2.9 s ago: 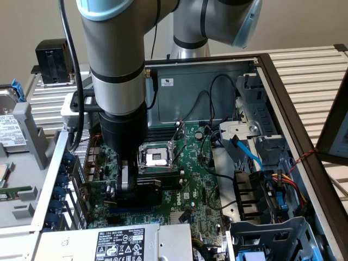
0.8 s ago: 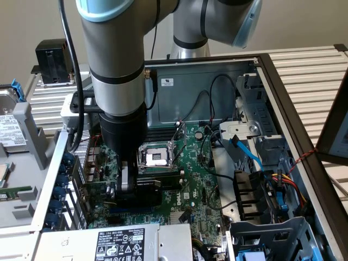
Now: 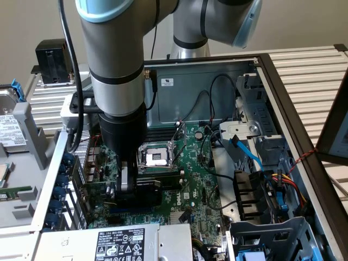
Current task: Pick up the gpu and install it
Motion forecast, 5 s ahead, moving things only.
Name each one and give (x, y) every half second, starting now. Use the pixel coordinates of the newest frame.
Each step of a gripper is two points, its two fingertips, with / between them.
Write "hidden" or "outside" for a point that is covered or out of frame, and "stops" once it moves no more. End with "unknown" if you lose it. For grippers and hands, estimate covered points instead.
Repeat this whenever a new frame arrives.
gripper: (141, 205)/(140, 213) (141, 205)/(140, 213) (141, 205)/(140, 213) (141, 205)/(139, 213) (141, 205)/(139, 213) (141, 206)/(139, 214) (141, 206)/(139, 214) (140, 202)/(138, 215) (139, 193)/(136, 210) (136, 182)/(133, 199) (133, 169)/(130, 186)

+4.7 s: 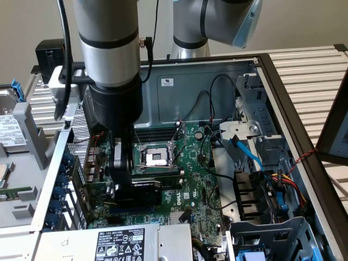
gripper: (135, 177)/(131, 194) (132, 165)/(128, 181) (131, 160)/(128, 177) (131, 160)/(128, 177) (131, 160)/(128, 177) (131, 163)/(128, 174) (130, 168)/(129, 170) (130, 169)/(129, 169) (129, 171)/(129, 172) (123, 177)/(123, 177) (122, 182)/(122, 182)

